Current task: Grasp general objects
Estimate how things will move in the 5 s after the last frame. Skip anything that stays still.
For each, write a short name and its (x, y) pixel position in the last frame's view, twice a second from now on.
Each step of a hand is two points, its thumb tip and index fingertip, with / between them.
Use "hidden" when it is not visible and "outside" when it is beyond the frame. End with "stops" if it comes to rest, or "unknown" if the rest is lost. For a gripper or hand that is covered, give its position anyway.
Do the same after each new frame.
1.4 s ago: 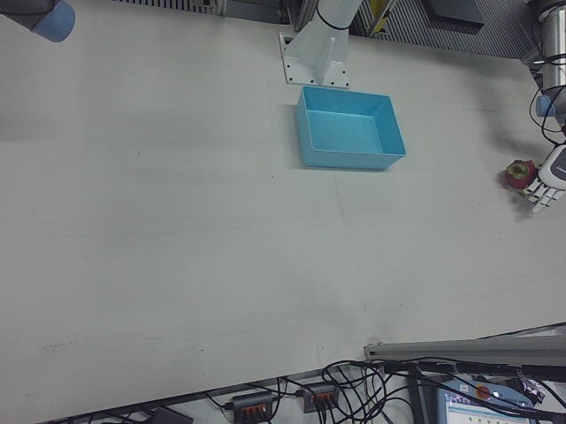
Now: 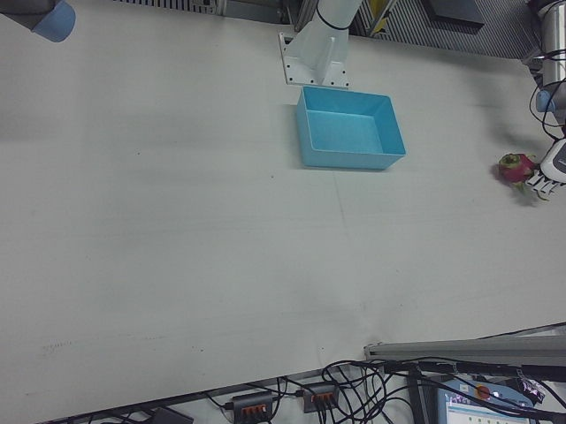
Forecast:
pink dragon fruit: (518, 170) (518, 169) (518, 168) (518, 166) (518, 166) (518, 166) (518, 166) (518, 166) (519, 165) (519, 161) (520, 158)
white five-fingered robot hand: (532, 172)/(526, 184) (533, 168)/(522, 177) (534, 165)/(518, 169) (535, 161)/(514, 163) (534, 162)/(512, 163) (533, 162)/(510, 163) (533, 162)/(510, 165) (533, 162)/(511, 167) (532, 161)/(513, 169) (532, 159)/(516, 168) (533, 157)/(521, 166)

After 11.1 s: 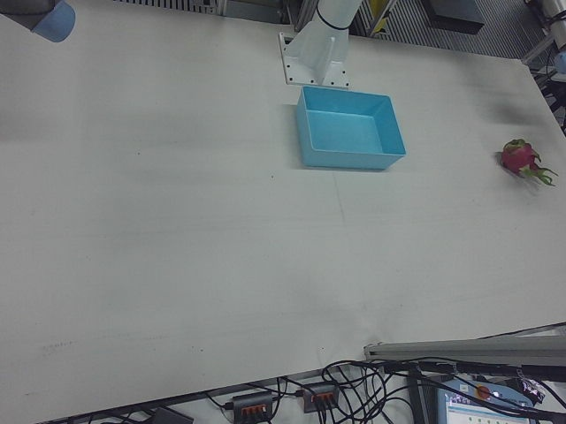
white five-fingered robot hand: outside outside outside (540, 157)/(521, 163) (534, 156)/(513, 164) (529, 155)/(505, 165) (526, 154)/(501, 165) (528, 152)/(506, 163) (530, 150)/(509, 161) outside outside

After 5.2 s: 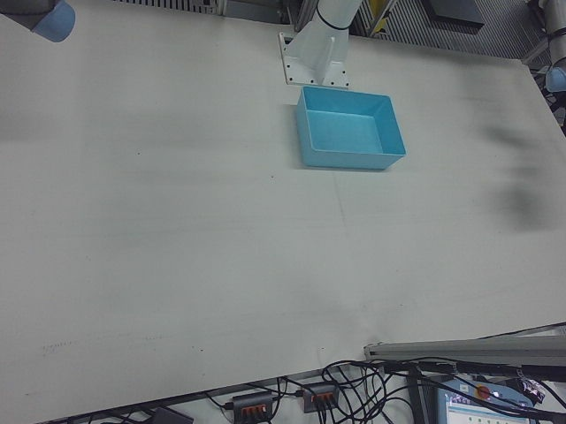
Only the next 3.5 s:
pink dragon fruit: hidden hidden (468, 103) (446, 89) (419, 72) (388, 71) (373, 69) (369, 67)
white five-fingered robot hand: outside outside (473, 96)/(455, 101) (451, 84)/(432, 84) (423, 68)/(403, 64) (393, 68)/(370, 64) (378, 67)/(354, 62) (373, 65)/(351, 58)

